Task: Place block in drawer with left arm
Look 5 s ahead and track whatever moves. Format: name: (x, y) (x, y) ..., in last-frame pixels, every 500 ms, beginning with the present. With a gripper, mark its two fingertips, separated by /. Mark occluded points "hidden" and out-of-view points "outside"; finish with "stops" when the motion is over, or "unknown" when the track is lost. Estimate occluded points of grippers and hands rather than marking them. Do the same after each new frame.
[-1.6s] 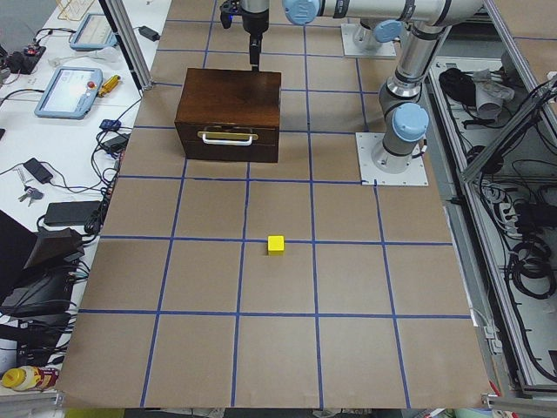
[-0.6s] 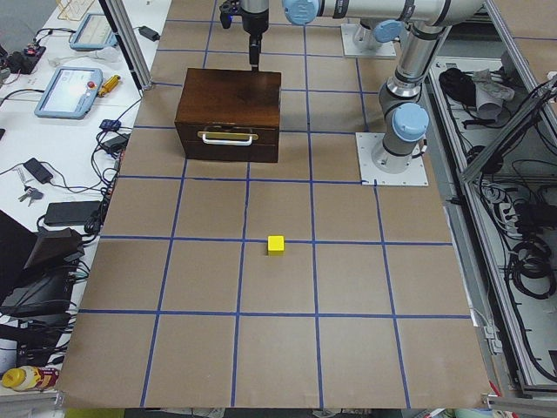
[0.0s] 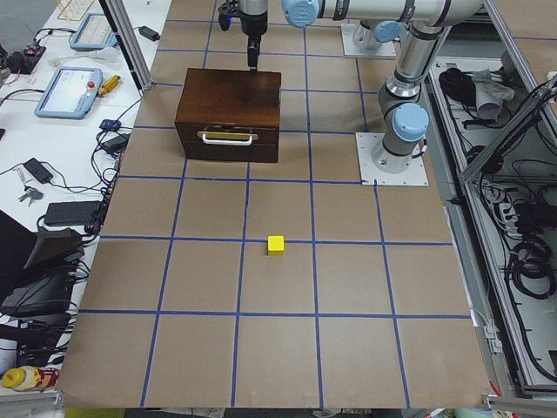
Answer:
robot's left gripper: (254, 76)/(256, 58) (251, 104)/(253, 84) (249, 143)/(250, 119) (235, 167)/(237, 142) (228, 170)/(231, 144) (228, 162)/(230, 137) (228, 162)/(229, 137) (227, 165)/(229, 141) (227, 167)/(229, 143) (227, 169)/(228, 145) (226, 173)/(227, 149)

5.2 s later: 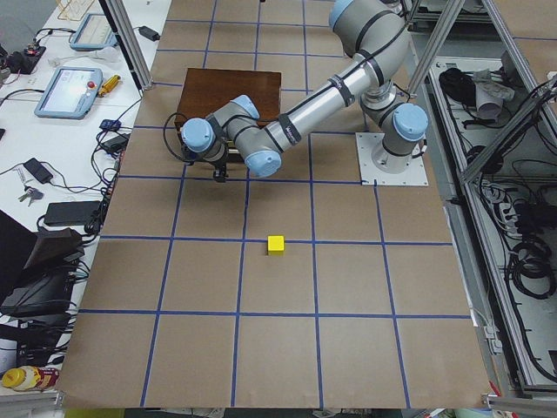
wooden drawer with white handle: (228, 131) (228, 136) (227, 142) (226, 149) (226, 152) stops
robot's left gripper: (226, 175)/(228, 151) (226, 181)/(228, 157) (228, 191)/(229, 166) (230, 199)/(230, 174) (232, 206)/(231, 181) (232, 207)/(231, 181) (233, 191)/(233, 164) (254, 156)/(253, 129) (262, 129)/(260, 104) (257, 97)/(253, 76) (255, 80)/(254, 62)

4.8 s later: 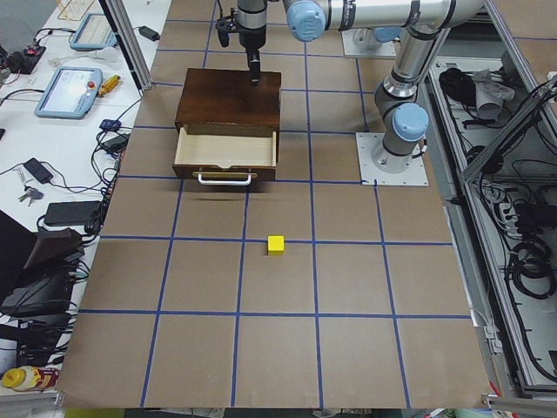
robot's left gripper: (254, 84)/(252, 66) (255, 75)/(255, 58) (255, 74)/(255, 56) (255, 74)/(255, 57) (253, 88)/(257, 70) (251, 127)/(260, 107) (258, 178)/(274, 157) (254, 207)/(280, 195) (254, 223)/(282, 219) (260, 236)/(287, 234) (264, 243)/(290, 242)

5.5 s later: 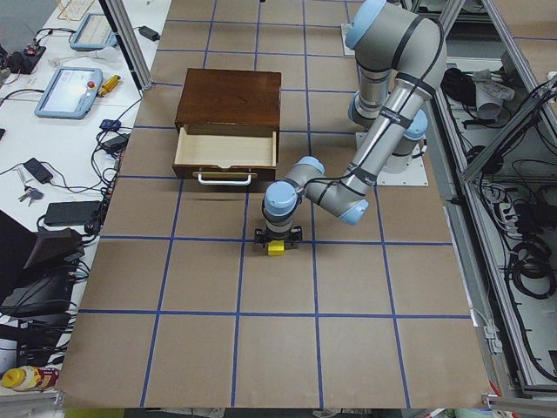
yellow block: (276, 245) (276, 245) (277, 245) (279, 246) (279, 246) (273, 245) (265, 242) (250, 216) (228, 166) (227, 150) (229, 150)
robot's left gripper: (265, 246)/(290, 244) (265, 247)/(290, 246) (266, 249)/(291, 247) (271, 250)/(286, 249) (271, 250)/(285, 249) (269, 250)/(284, 250) (254, 246)/(271, 245) (231, 206)/(249, 206) (218, 165)/(235, 166) (222, 151)/(237, 151) (225, 155)/(239, 154)

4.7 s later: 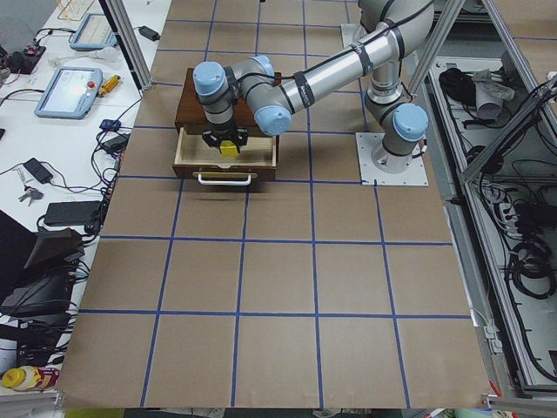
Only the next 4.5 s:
robot's left gripper: (224, 152)/(239, 151) (225, 156)/(240, 155) (220, 150)/(246, 149) (237, 124)/(264, 122) (246, 110)/(273, 102) (236, 92)/(256, 80) (244, 79)/(248, 62) (253, 73)/(252, 55) (258, 73)/(257, 55) (259, 73)/(258, 55)

